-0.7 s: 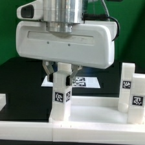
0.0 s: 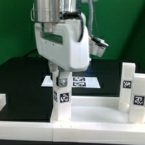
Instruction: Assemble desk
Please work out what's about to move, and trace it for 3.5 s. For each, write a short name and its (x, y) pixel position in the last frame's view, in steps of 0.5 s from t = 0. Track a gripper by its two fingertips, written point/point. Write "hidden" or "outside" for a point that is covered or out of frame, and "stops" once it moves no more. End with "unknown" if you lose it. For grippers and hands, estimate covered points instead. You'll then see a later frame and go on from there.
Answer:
gripper: (56, 81)/(61, 85) (58, 81)/(59, 85) (56, 79)/(66, 87) (55, 80)/(80, 86) (51, 81)/(82, 84) (54, 82)/(74, 83) (55, 82)/(70, 83) (53, 81)/(66, 83)

